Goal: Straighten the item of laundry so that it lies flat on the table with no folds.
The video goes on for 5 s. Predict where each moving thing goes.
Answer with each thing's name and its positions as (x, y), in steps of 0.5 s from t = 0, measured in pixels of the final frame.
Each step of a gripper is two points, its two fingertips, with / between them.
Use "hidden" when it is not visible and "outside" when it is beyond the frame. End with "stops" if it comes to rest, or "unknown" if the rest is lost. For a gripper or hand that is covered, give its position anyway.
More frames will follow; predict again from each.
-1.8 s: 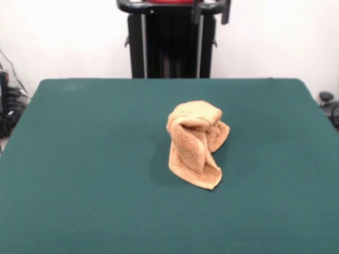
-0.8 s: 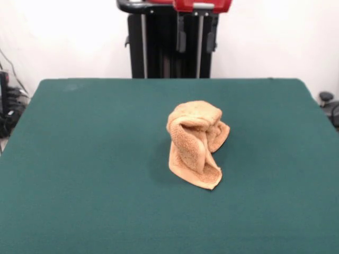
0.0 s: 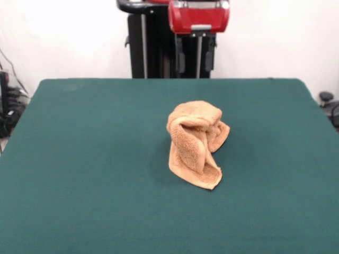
gripper: (208, 70)/(187, 71) (213, 83)/(192, 85) (224, 93)/(203, 95) (233, 102)/(212, 105) (240, 114)/(219, 117) (232, 128)/(213, 131) (225, 141)/(205, 144) (221, 149)/(203, 152) (223, 153)/(204, 156) (226, 155)/(207, 158) (223, 161)/(204, 164)

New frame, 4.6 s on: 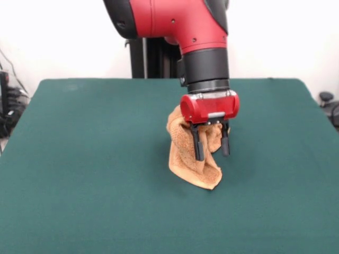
orange towel: (196, 142) (196, 142) (194, 143) (192, 143) (192, 143) (192, 142) (192, 141) (190, 139) stops
gripper: (225, 156)/(206, 159) (222, 162)/(203, 165) (217, 165)/(198, 168) (211, 167)/(193, 171) (217, 172)/(199, 178) (237, 173)/(219, 179) (241, 171)/(223, 178) (241, 166)/(225, 173) (242, 166)/(225, 173) (239, 163)/(222, 170) (233, 160)/(216, 166)

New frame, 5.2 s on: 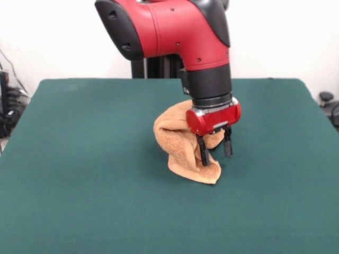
orange towel: (189, 139) (189, 138) (189, 138) (189, 138) (187, 137) (187, 136) (188, 136) (185, 136) (181, 135) (188, 149) (193, 149)
gripper: (229, 157)/(213, 164) (229, 155)/(213, 162) (228, 155)/(212, 161) (229, 155)/(213, 161) (227, 155)/(211, 161) (217, 157)/(217, 157) (217, 157)/(217, 157) (208, 151)/(208, 151) (203, 138)/(203, 138) (223, 114)/(223, 114) (230, 69)/(230, 69)

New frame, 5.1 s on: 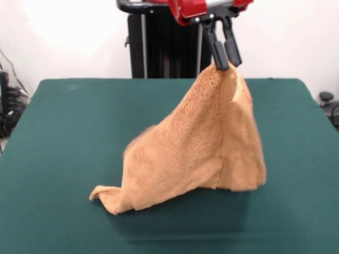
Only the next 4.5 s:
orange towel: (194, 149) (215, 152) (219, 155) (215, 155) (213, 158) (214, 159) (215, 162) (219, 162) (220, 159) (222, 149)
gripper: (233, 64)/(233, 64) (273, 70)/(273, 70) (281, 76)/(281, 76) (268, 72)/(268, 72) (269, 77)/(269, 77) (265, 79)/(265, 79) (262, 91)/(262, 91) (279, 97)/(279, 97) (277, 96)/(277, 96) (283, 81)/(283, 81)

